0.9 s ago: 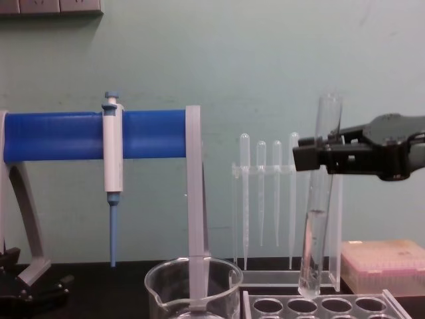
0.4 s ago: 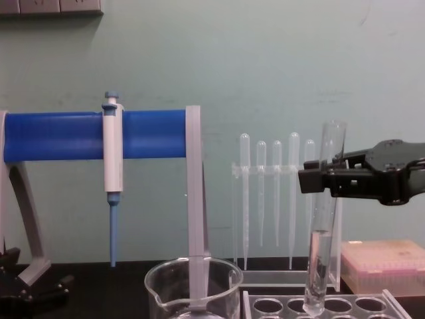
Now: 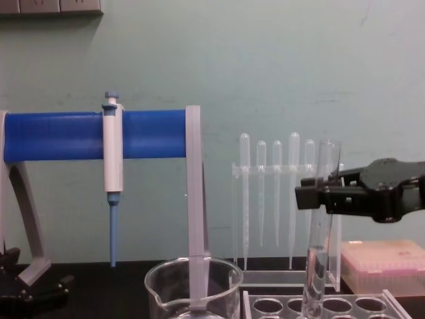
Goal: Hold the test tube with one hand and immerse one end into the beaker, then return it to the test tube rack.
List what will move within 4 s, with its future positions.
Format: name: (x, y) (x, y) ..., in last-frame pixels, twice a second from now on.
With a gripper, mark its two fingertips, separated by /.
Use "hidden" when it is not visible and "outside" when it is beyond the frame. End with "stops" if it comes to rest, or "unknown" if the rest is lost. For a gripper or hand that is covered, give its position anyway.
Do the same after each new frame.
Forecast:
glass test tube: (320, 237) (322, 265) (320, 278) (319, 291) (320, 294) stops
robot's right gripper: (302, 200)/(306, 192) (304, 229)/(308, 221) (302, 250)/(306, 241) (300, 252)/(306, 240) (293, 236)/(308, 209) (337, 164)/(371, 139) (410, 239)/outside (398, 267)/outside (401, 264)/outside

